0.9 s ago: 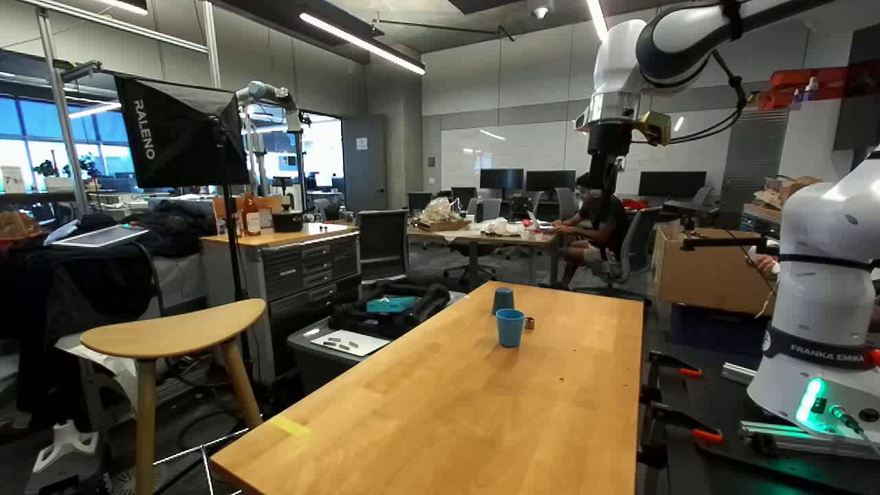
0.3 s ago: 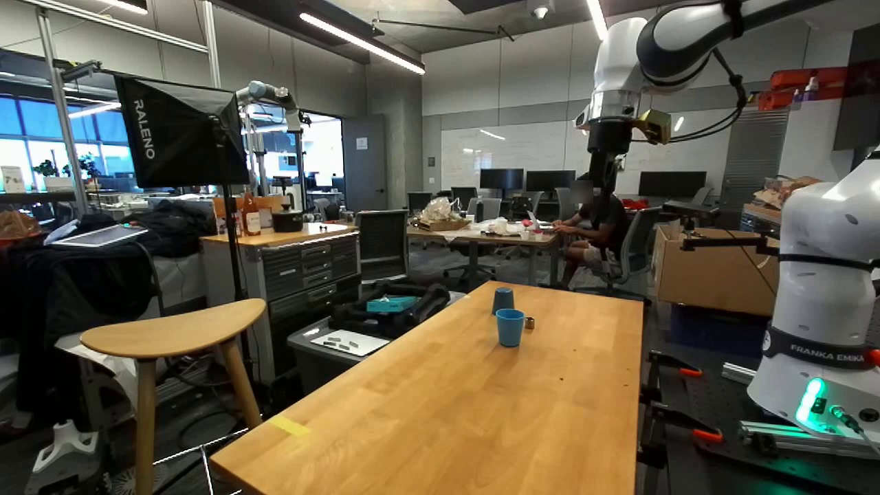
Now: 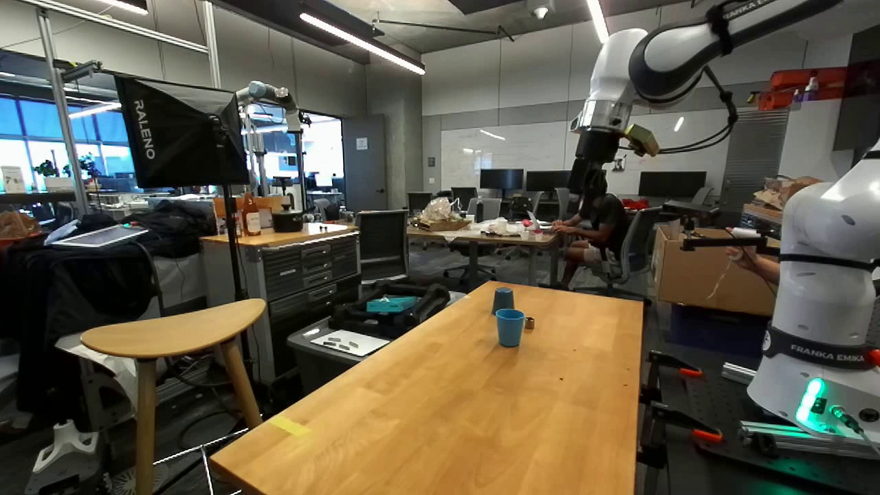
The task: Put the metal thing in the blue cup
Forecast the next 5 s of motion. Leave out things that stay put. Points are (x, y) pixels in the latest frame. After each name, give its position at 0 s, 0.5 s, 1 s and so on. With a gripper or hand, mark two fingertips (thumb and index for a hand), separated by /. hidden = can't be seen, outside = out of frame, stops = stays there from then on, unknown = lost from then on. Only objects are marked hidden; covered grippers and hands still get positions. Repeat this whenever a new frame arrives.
small metal piece: (529, 323) (529, 323) (529, 323) (529, 323) (529, 323) (529, 323) (528, 323) (522, 316) (515, 307) (509, 303) hidden
operator's hand: (738, 250)/(727, 254) (720, 269)/(710, 275) (730, 249)/(720, 256) (708, 251)/(698, 256) (707, 266)/(697, 273) (707, 267)/(697, 274) (718, 253)/(708, 260) (714, 249)/(704, 256) (708, 246)/(698, 253) stops
gripper: (586, 215)/(574, 214) (567, 245)/(546, 250) (570, 262)/(547, 269) (558, 290)/(532, 297) (547, 307)/(519, 312) (543, 322)/(517, 327) (530, 324)/(518, 326) (527, 313)/(518, 314) (522, 296)/(513, 297) (514, 306)/(504, 307) (509, 314)/(499, 315)

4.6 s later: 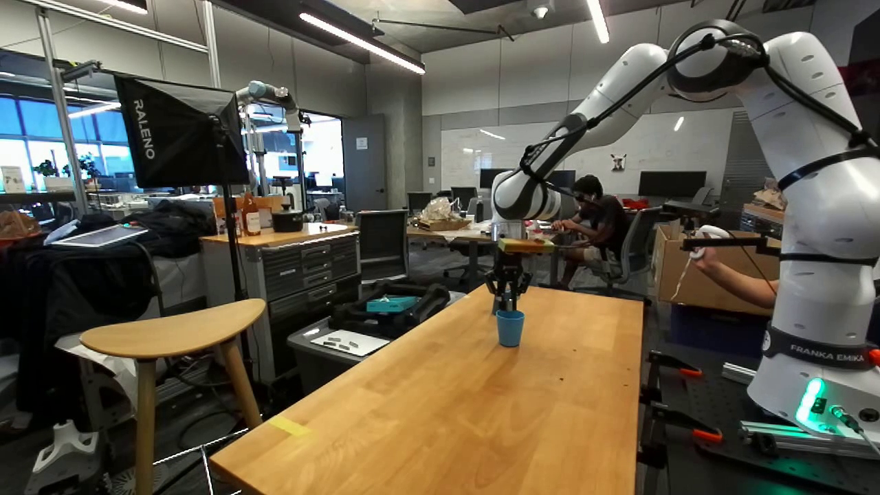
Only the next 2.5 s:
operator's hand: (700, 245)/(690, 252) (706, 244)/(697, 251) (712, 244)/(703, 250) (721, 221)/(712, 229) (733, 190)/(720, 198) (736, 183)/(725, 191)
gripper: (513, 309)/(504, 310) (507, 312)/(497, 313) (506, 304)/(489, 305) (510, 316)/(510, 316) (516, 284)/(515, 285) (521, 248)/(519, 249)

